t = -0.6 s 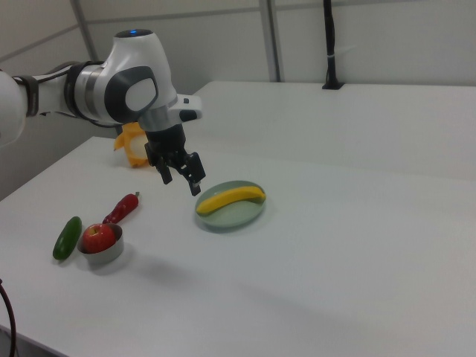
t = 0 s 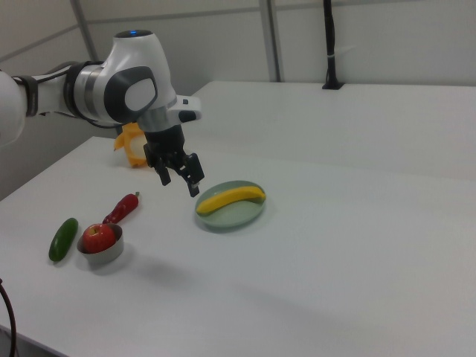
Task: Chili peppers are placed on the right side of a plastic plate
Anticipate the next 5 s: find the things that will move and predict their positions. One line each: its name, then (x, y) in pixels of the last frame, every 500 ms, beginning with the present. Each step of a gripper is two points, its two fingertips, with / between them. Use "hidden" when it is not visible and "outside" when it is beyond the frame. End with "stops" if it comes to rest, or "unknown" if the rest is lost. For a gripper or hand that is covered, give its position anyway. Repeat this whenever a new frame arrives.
red chili pepper: (123, 208) (123, 208) (123, 208) (123, 208) (123, 208) (123, 208) (121, 208) (119, 208) (125, 205) (136, 200) (158, 186)
gripper: (195, 194)/(169, 184) (195, 194)/(169, 184) (192, 197)/(166, 187) (171, 188)/(148, 178) (154, 183)/(133, 173) (136, 198)/(116, 189) (136, 208)/(116, 201) (128, 210)/(111, 206) (122, 211)/(115, 210) (134, 203)/(127, 201) (165, 191)/(158, 189)

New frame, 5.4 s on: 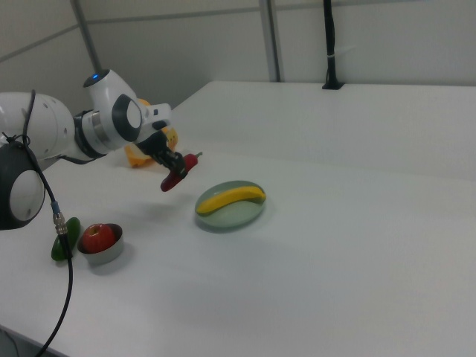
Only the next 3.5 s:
red chili pepper: (180, 171) (213, 173) (247, 186) (260, 195) (265, 202) (269, 209) stops
gripper: (186, 175)/(179, 173) (219, 176)/(211, 174) (258, 187)/(250, 187) (267, 205)/(259, 204) (273, 205)/(261, 204) (278, 200)/(255, 197) (262, 205)/(239, 199) (218, 180)/(193, 173)

